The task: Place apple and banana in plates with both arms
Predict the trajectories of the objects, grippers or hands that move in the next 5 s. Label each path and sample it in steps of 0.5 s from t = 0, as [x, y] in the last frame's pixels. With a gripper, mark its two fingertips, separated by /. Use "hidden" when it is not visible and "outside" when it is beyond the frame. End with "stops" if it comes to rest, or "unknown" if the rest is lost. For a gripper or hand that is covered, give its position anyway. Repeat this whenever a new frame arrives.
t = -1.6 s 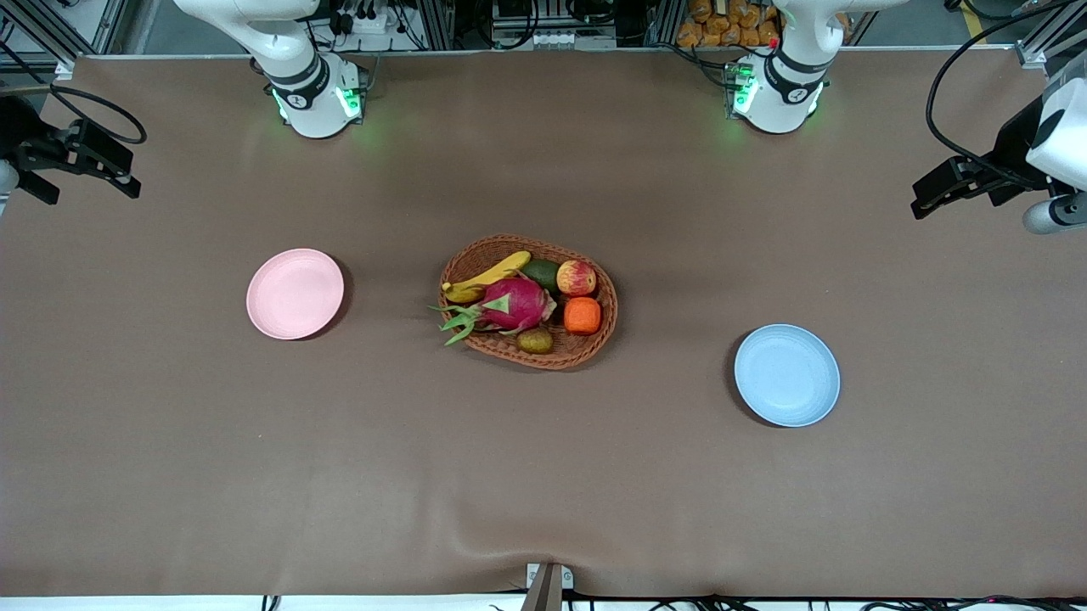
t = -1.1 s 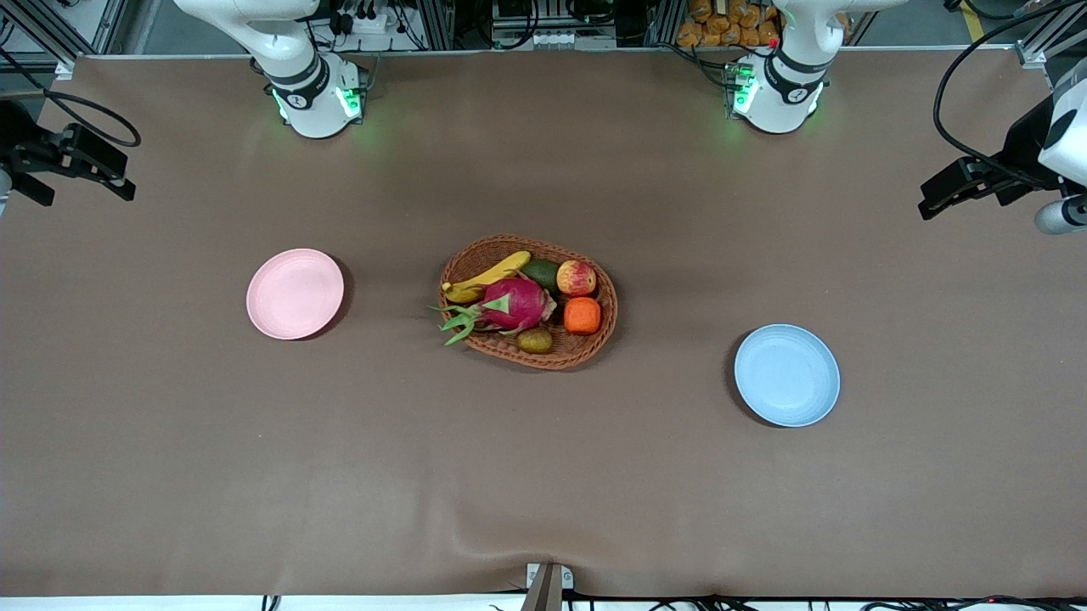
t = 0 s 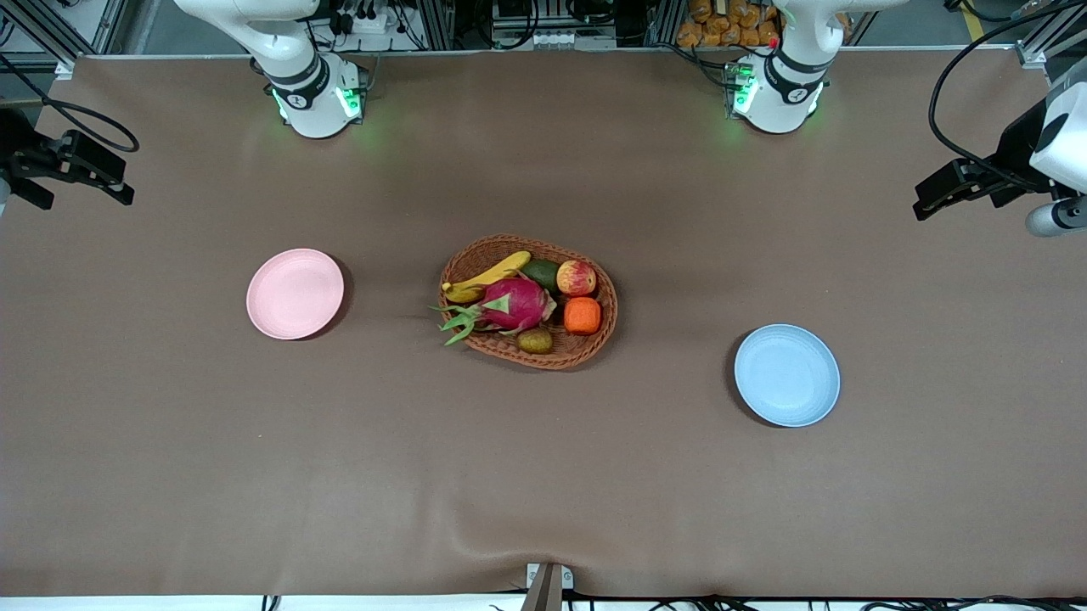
robot's left gripper: [920, 214]/[990, 201] [916, 214]/[987, 202] [915, 215]/[985, 203] [842, 227]/[910, 221] [711, 249]/[771, 241] [635, 262]/[687, 249] [611, 272]/[657, 253] [593, 282]/[634, 260] [577, 288]/[614, 265] [560, 288]/[595, 264] [556, 286]/[591, 262]

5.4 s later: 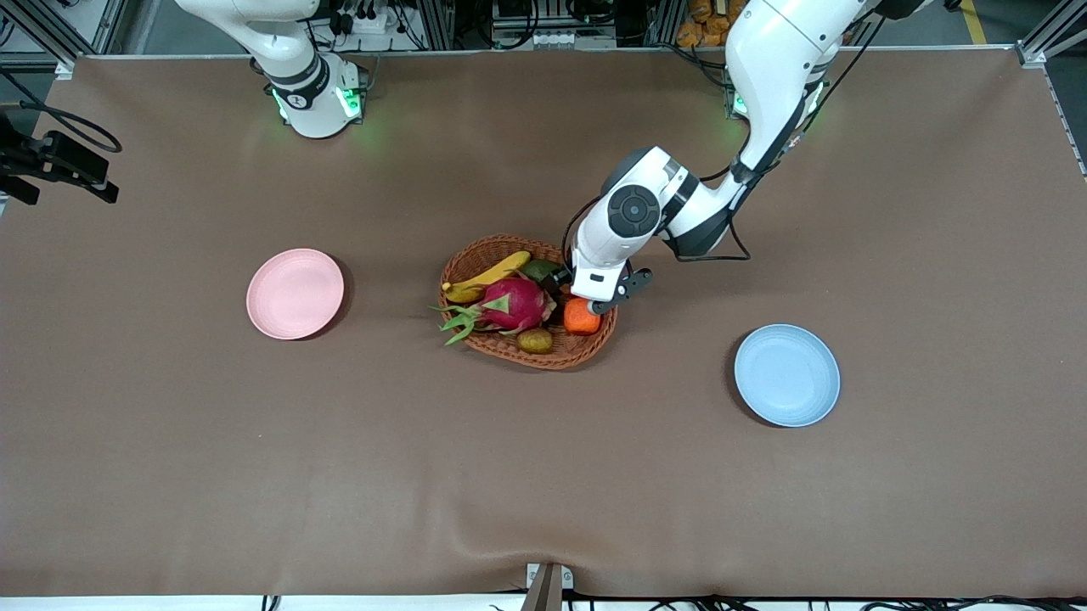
red-yellow apple: hidden hidden hidden hidden hidden [671, 302] [716, 322] [778, 350] [801, 370] [797, 378] hidden
robot's left gripper: [554, 284]/[590, 261] [556, 285]/[591, 262] [559, 284]/[587, 265] [560, 285]/[586, 266] [569, 280]/[597, 259] [626, 294]/[655, 270] [731, 334]/[761, 312] [790, 358]/[823, 339] [781, 368]/[814, 352] [779, 379]/[811, 363] [784, 387]/[823, 370]
robot's right gripper: [40, 198]/[114, 196] [40, 198]/[114, 196] [41, 196]/[114, 195] [42, 197]/[115, 195] [43, 198]/[116, 197] [75, 220]/[144, 216] [141, 236]/[205, 228] [260, 248]/[314, 262] [348, 252]/[390, 280] [393, 259]/[423, 293] [414, 271]/[436, 299]

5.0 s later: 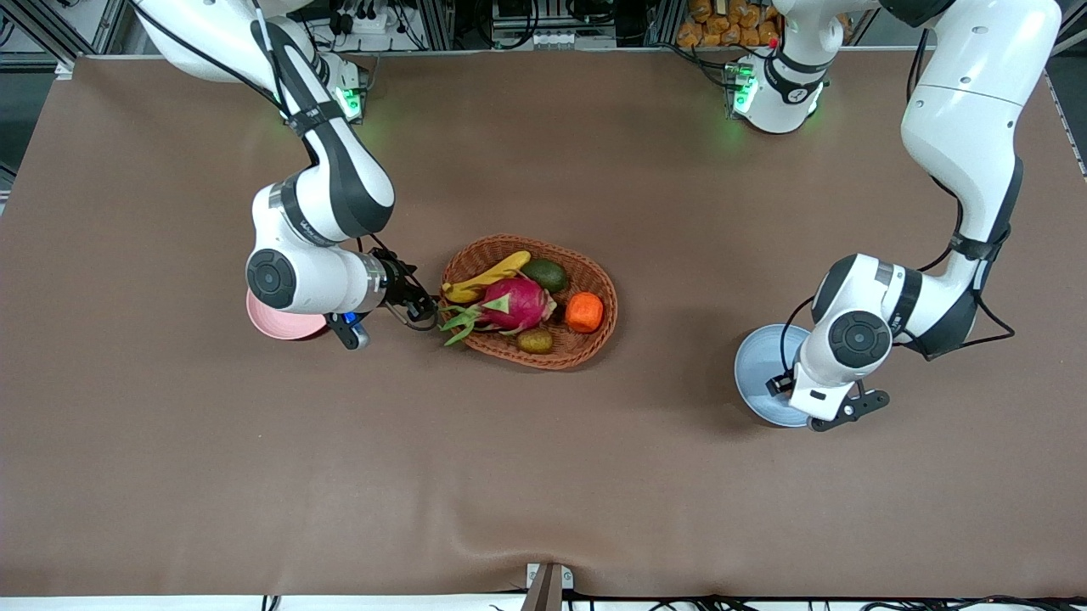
yellow banana: [487, 275] [487, 275] [487, 275] [487, 275] [487, 275] [460, 262] [381, 261] [303, 279] [285, 290] stops
robot's left gripper: [784, 387]/[822, 370] [792, 397]/[837, 376] [808, 381]/[859, 360] [871, 366]/[929, 353] [895, 320]/[963, 312] [897, 268]/[967, 261] [935, 210]/[1011, 204] [928, 199]/[1002, 192] [918, 198]/[991, 193] stops
robot's right gripper: [413, 270]/[436, 299] [425, 275]/[443, 297] [439, 279]/[454, 298] [443, 287]/[451, 296] [445, 289]/[448, 293] [429, 276]/[433, 281] [343, 286]/[349, 289] [261, 316]/[268, 316] stops

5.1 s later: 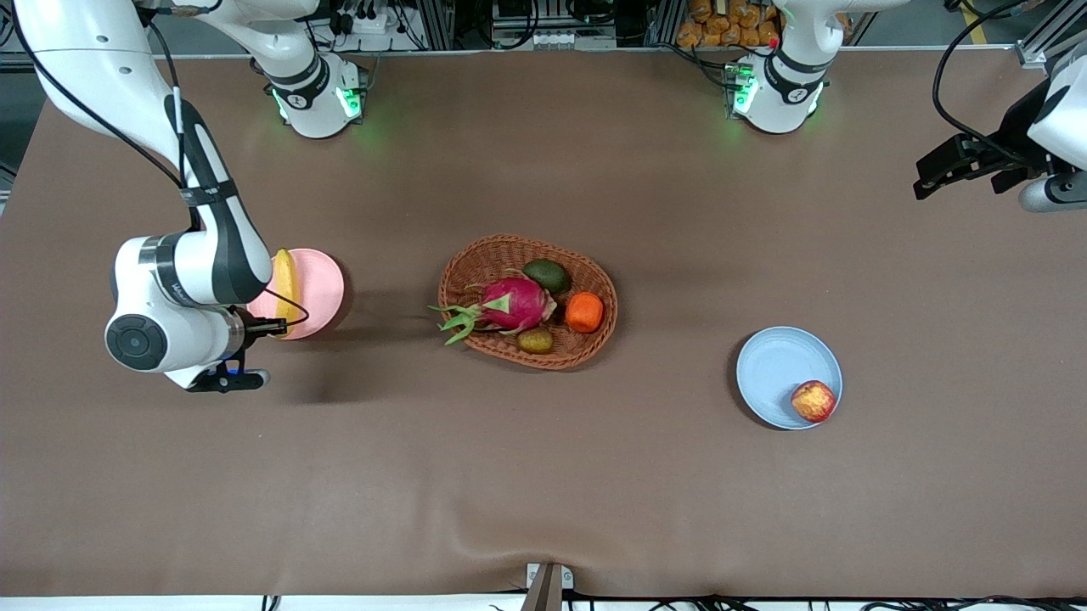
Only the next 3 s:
robot's right gripper: [261, 325]/[275, 324] [233, 340]/[282, 338] [166, 348]/[226, 346] [70, 250]/[146, 244] [54, 188]/[132, 184] [51, 197]/[130, 195] [50, 197]/[129, 195]

